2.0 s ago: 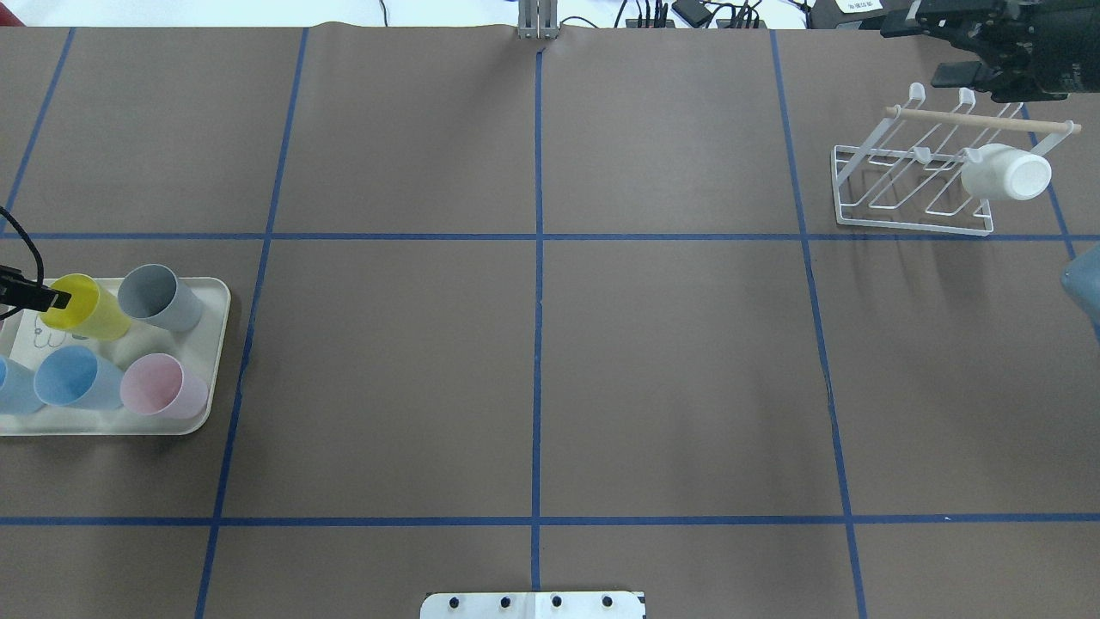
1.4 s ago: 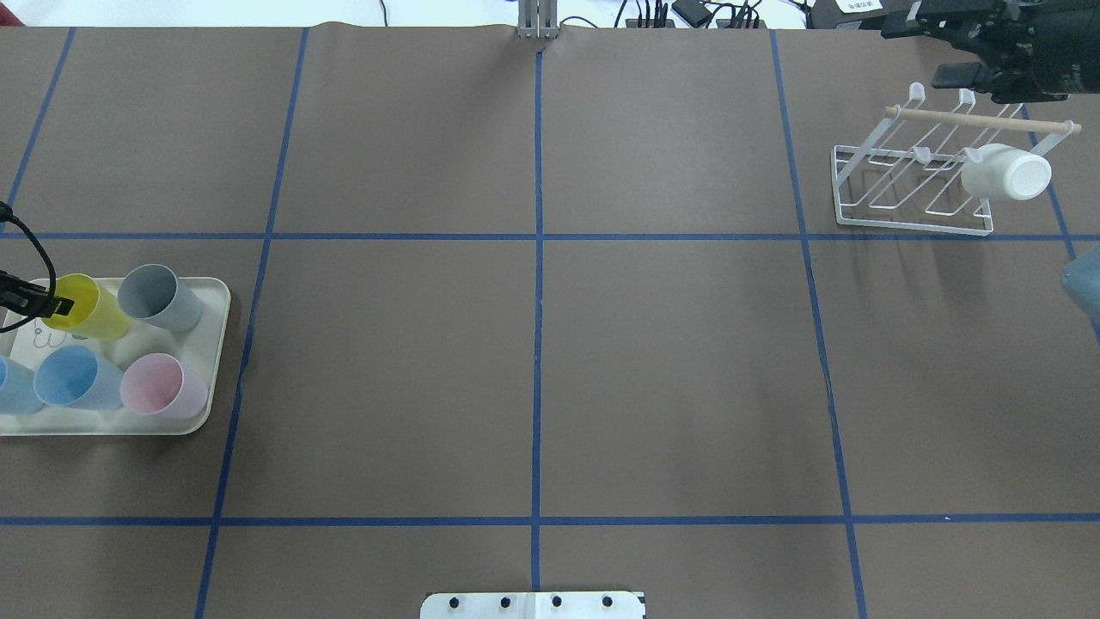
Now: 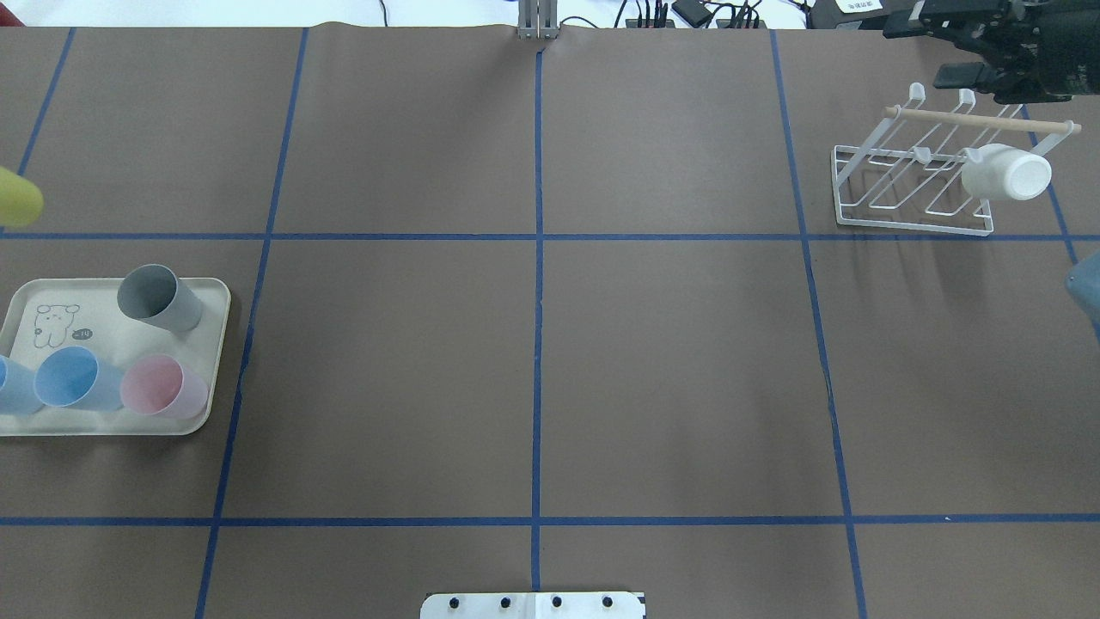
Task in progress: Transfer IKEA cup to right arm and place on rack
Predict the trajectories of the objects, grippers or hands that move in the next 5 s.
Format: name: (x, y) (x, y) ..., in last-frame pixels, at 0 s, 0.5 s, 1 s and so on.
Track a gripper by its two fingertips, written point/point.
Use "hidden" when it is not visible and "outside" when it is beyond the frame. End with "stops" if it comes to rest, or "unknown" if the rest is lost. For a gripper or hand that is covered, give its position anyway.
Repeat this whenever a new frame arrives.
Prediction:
yellow cup: (7, 196) (56, 78) (199, 37) (334, 34) (424, 40) (444, 47) (463, 53) (483, 62) (504, 76) (522, 86) (533, 96)
robot's left gripper: outside (14, 80)/(15, 79) (170, 48)/(171, 47) (342, 66)/(342, 64) (425, 86)/(425, 84) (498, 103)/(498, 101) (488, 101)/(487, 99) (475, 103)/(474, 101) (502, 120)/(502, 118) (515, 131)/(515, 129) (529, 139)/(528, 137)
robot's right gripper: (887, 29)/(933, 75) (885, 25)/(930, 75) (861, 14)/(901, 71) outside/(845, 61) outside/(792, 54) outside/(719, 79) (623, 35)/(635, 115) (574, 55)/(589, 133) (568, 62)/(583, 137) (564, 56)/(580, 132) (561, 54)/(577, 130)

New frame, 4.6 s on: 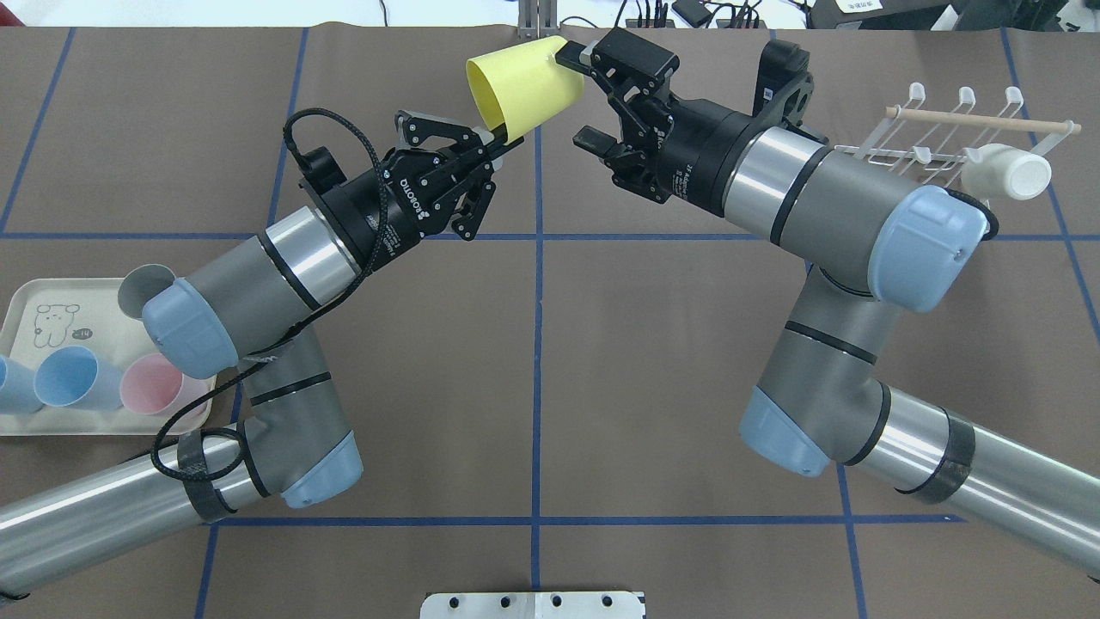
yellow cup: (524, 86) (536, 99) (549, 109) (556, 116) (560, 117) (562, 122) (563, 124) (589, 80) (682, 27) (827, 9) (988, 17)
robot's left gripper: (518, 131)/(518, 129) (532, 143)/(531, 141) (545, 150)/(545, 148) (551, 160)/(551, 158) (554, 159)/(553, 157) (557, 162)/(556, 160) (566, 172)/(556, 147) (562, 201)/(529, 119) (554, 191)/(526, 112) (547, 183)/(536, 113) (544, 168)/(564, 103)
robot's right gripper: (563, 55)/(579, 131) (561, 53)/(577, 129) (560, 54)/(576, 130) (560, 54)/(576, 130) (561, 54)/(577, 130) (560, 57)/(575, 128) (560, 66)/(572, 119) (591, 18)/(601, 75) outside/(695, 6) outside outside

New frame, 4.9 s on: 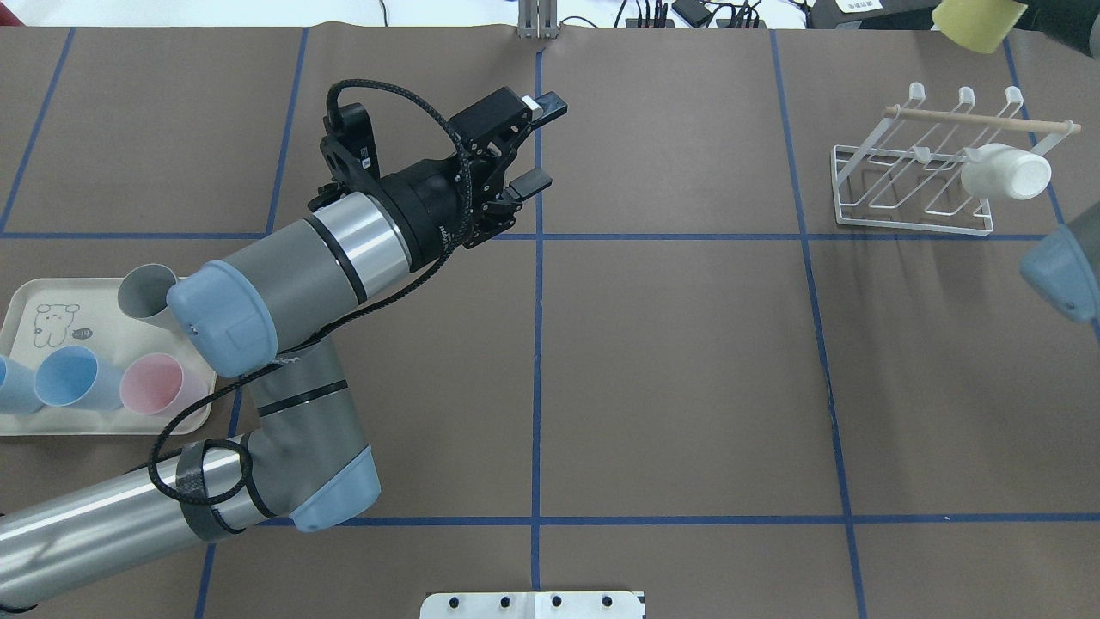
yellow cup: (980, 14) (1030, 34) (1033, 45) (1030, 56) (1029, 72) (994, 111) stops
robot's left gripper: (546, 171)/(560, 105) (534, 163)/(565, 103) (533, 166)/(565, 107) (533, 167)/(565, 107) (534, 169)/(565, 110) (534, 169)/(566, 110) (533, 162)/(564, 100) (492, 126)/(534, 60) (328, 117)/(389, 84) (157, 170)/(222, 171) (7, 204)/(73, 226)
robot's right gripper: outside outside (1021, 6)/(1074, 2) (1005, 29)/(1056, 24) (1003, 51)/(1053, 46) (993, 62)/(1060, 54) (1001, 50)/(1066, 42) outside outside outside/(882, 11) (743, 3)/(790, 51)

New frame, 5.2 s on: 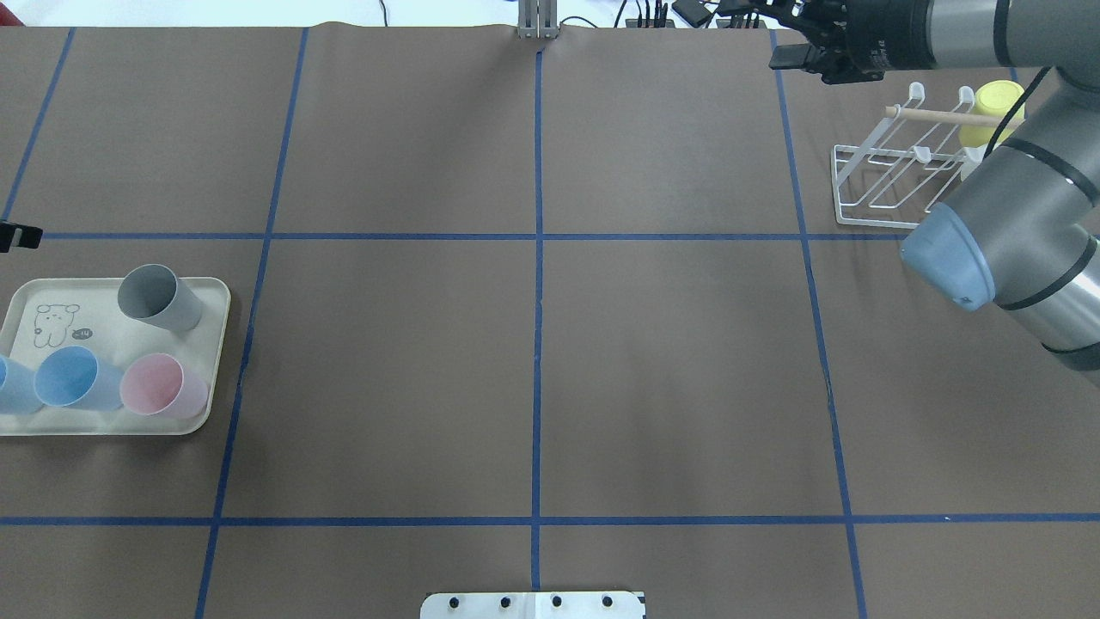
light blue cup: (9, 385) (9, 385) (9, 385) (9, 385) (9, 385) (9, 385) (9, 385) (9, 383) (10, 382) (13, 293) (17, 190)
robot's left gripper: outside/(37, 239) outside/(2, 283) outside outside outside outside outside outside outside outside outside
robot's right gripper: (721, 10)/(769, 59) (690, 31)/(739, 79) (677, 43)/(726, 90) (672, 48)/(721, 95) stops

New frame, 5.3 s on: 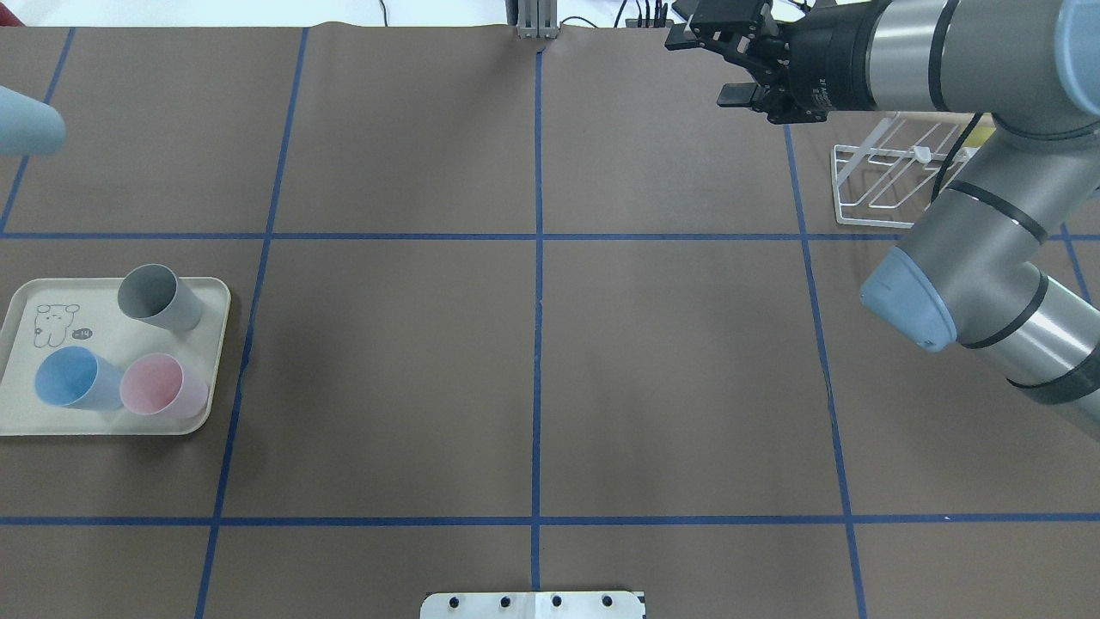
light blue cup: (19, 120) (95, 55) (202, 14) (344, 25) (422, 35) (445, 42) (469, 49) (493, 77) (508, 91) (519, 96) (522, 101)
robot's left gripper: outside (22, 57)/(23, 56) (184, 42)/(184, 41) (363, 68)/(362, 66) (441, 80)/(440, 78) (475, 91)/(474, 89) (472, 96)/(471, 95) (494, 131)/(493, 129) (507, 137)/(507, 135) (524, 142)/(523, 141) (529, 147)/(529, 145)
robot's right gripper: (671, 42)/(718, 95) (668, 32)/(710, 92) (596, 37)/(636, 105) (529, 49)/(561, 124) (517, 46)/(545, 124) (514, 27)/(536, 112) (518, 22)/(537, 108) (519, 26)/(538, 110) stops

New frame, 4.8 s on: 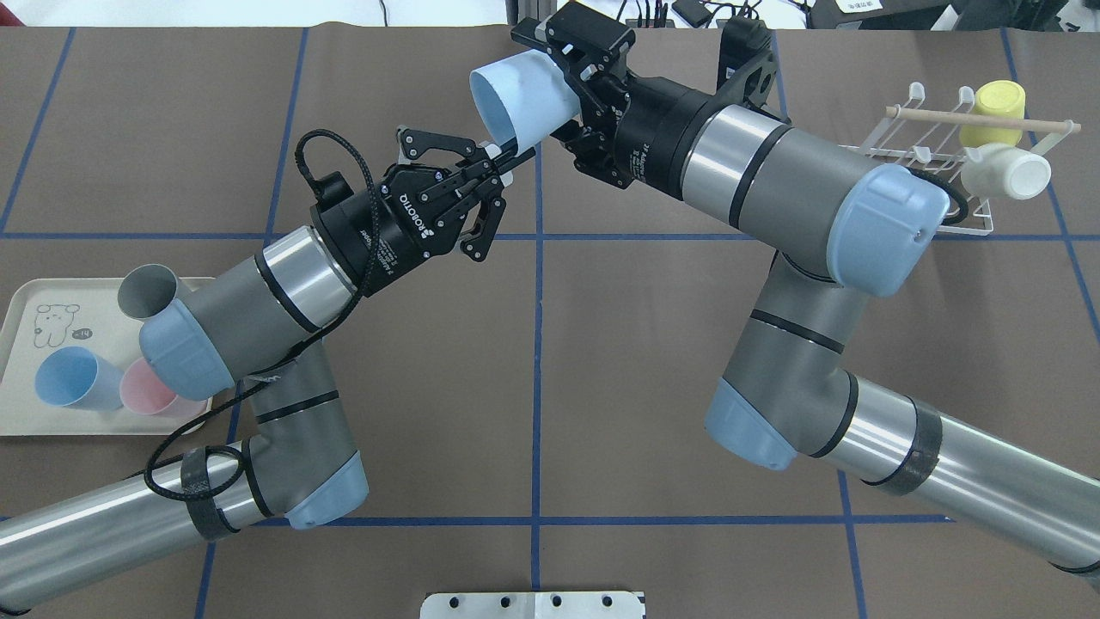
light blue cup: (526, 100) (518, 103) (512, 105) (544, 63) (580, 21) (692, 2) (862, 32) (967, 78) (1001, 121) (1012, 132) (1000, 131)
robot's left gripper: (530, 144)/(529, 142) (528, 149)/(527, 147) (535, 170)/(515, 127) (532, 197)/(492, 112) (531, 197)/(493, 112) (531, 195)/(513, 120) (532, 196)/(542, 136) (527, 194)/(553, 142) stops
robot's right gripper: (519, 33)/(540, 115) (522, 35)/(540, 113) (519, 48)/(533, 104) (528, 32)/(542, 90) outside/(603, 13) outside outside/(914, 9) (962, 47)/(1013, 56) (983, 91)/(1037, 98) (993, 105)/(1048, 109) (974, 101)/(1028, 105)

